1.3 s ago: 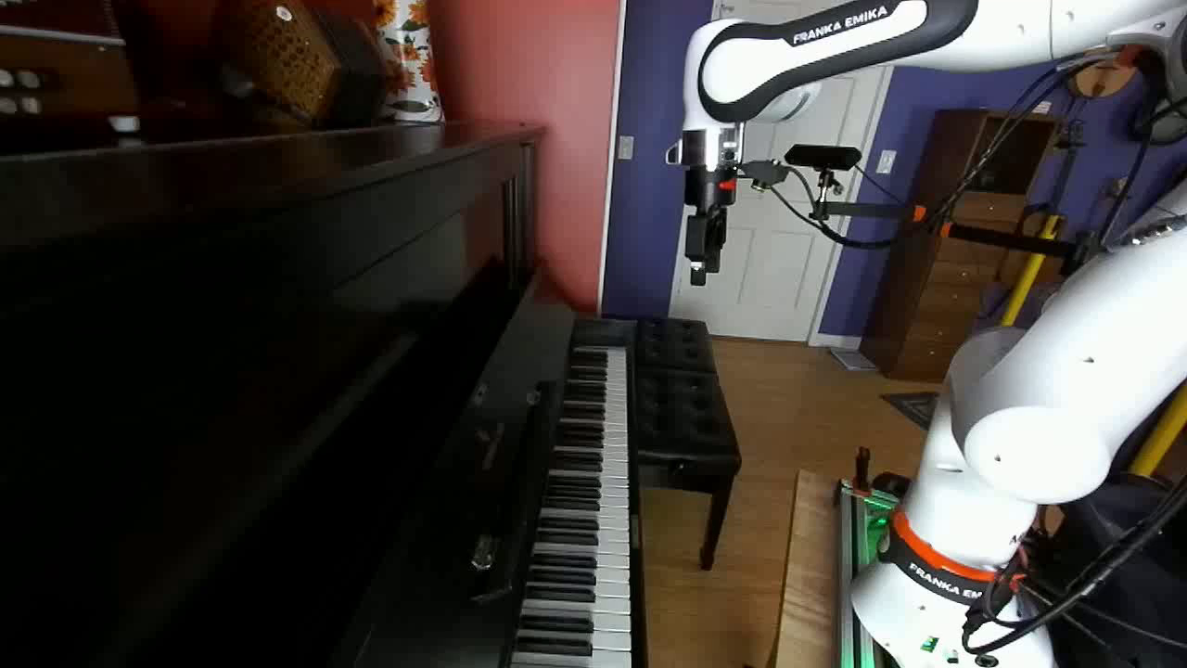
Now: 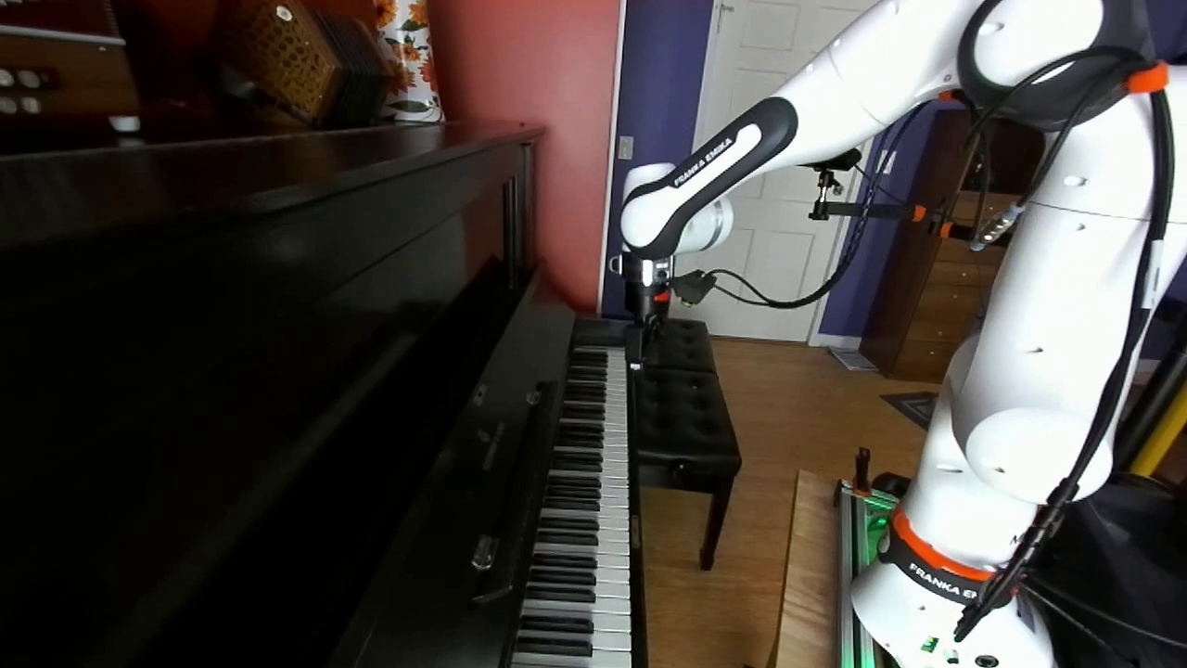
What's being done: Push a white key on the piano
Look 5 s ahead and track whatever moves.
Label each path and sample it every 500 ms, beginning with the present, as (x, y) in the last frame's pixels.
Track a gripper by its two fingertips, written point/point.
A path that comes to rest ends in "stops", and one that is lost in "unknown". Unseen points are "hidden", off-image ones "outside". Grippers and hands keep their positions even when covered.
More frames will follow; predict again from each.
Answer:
gripper: (650, 369)/(637, 386) (636, 383)/(623, 400) (629, 382)/(620, 400) (618, 402)/(623, 419) (619, 421)/(622, 427) stops

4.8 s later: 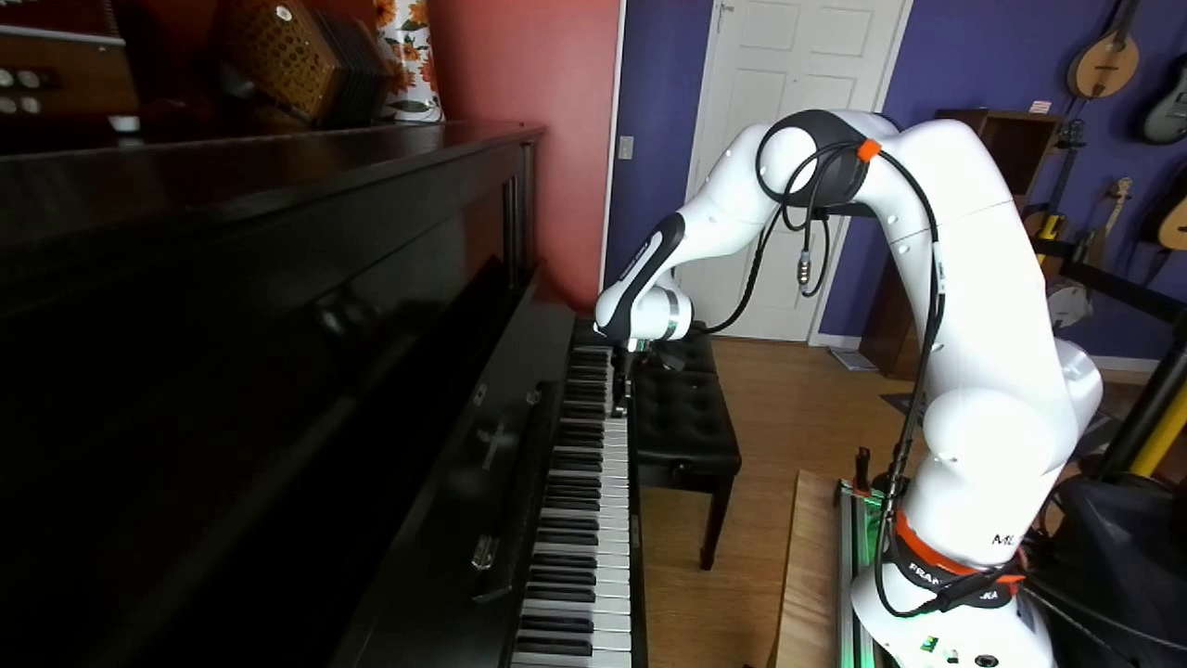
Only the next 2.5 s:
gripper: (616, 421)/(616, 421) (616, 421)/(616, 421) (616, 419)/(616, 419) (615, 407)/(615, 407) (613, 384)/(615, 394) (619, 353)/(622, 374)

